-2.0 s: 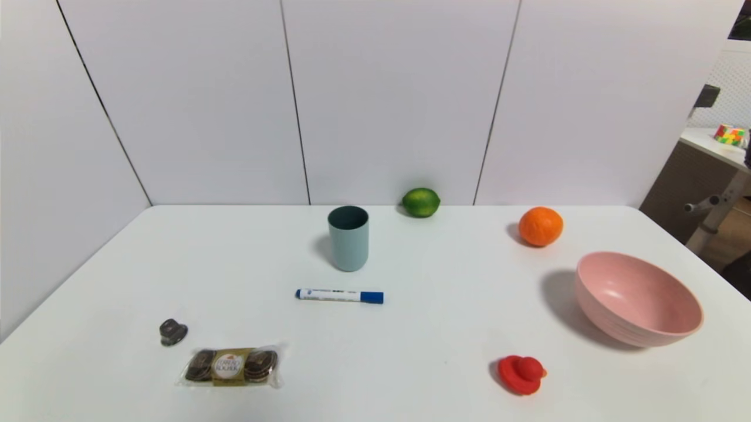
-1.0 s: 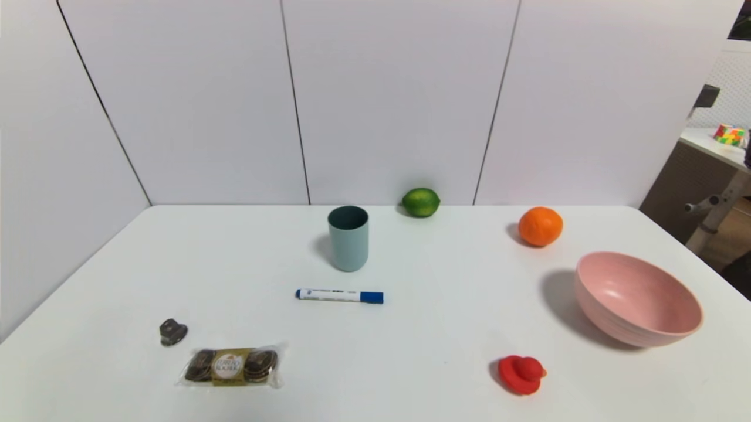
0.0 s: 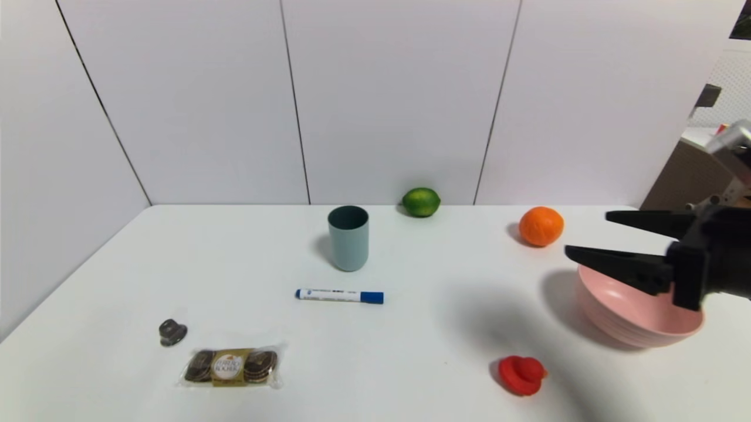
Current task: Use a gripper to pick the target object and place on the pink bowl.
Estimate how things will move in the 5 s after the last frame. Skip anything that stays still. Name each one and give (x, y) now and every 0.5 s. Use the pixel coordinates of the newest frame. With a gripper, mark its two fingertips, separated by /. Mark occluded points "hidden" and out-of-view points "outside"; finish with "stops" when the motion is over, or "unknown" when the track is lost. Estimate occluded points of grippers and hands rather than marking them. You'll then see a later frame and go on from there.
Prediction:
gray-blue cup: (349, 238) (349, 238) (349, 238) (349, 238) (349, 238) (349, 238) (349, 236) (349, 234) (358, 230) (432, 211) (506, 193)
robot's right gripper: (560, 242)/(603, 208) (424, 228)/(460, 193) (383, 234)/(417, 202) (370, 248)/(402, 217) (360, 258)/(392, 226) (335, 251)/(368, 220) (328, 244)/(360, 216) (332, 240)/(355, 221) (331, 236)/(351, 219) (359, 200)/(380, 185) (470, 172)/(494, 161)

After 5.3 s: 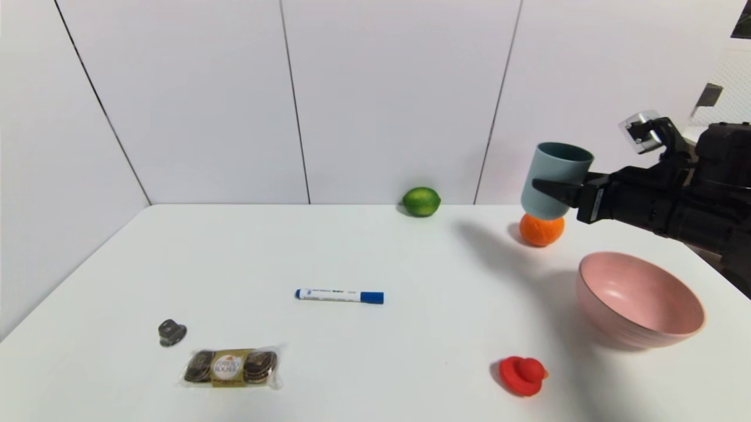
gray-blue cup: (555, 181) (588, 202) (620, 224) (647, 244) (647, 260) (648, 271) (645, 278) (642, 285) stops
robot's right gripper: (534, 177)/(561, 168) (590, 181)/(622, 175) (620, 214)/(655, 210) (627, 242)/(662, 239) (630, 254)/(665, 250) (627, 267)/(663, 262) (621, 267)/(671, 260) (641, 224)/(702, 213) (701, 180)/outside outside outside

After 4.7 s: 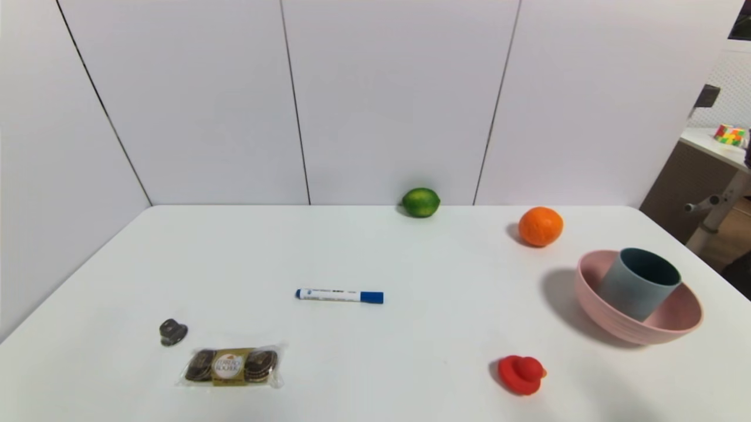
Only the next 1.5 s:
robot's right gripper: outside outside (289, 189)/outside outside

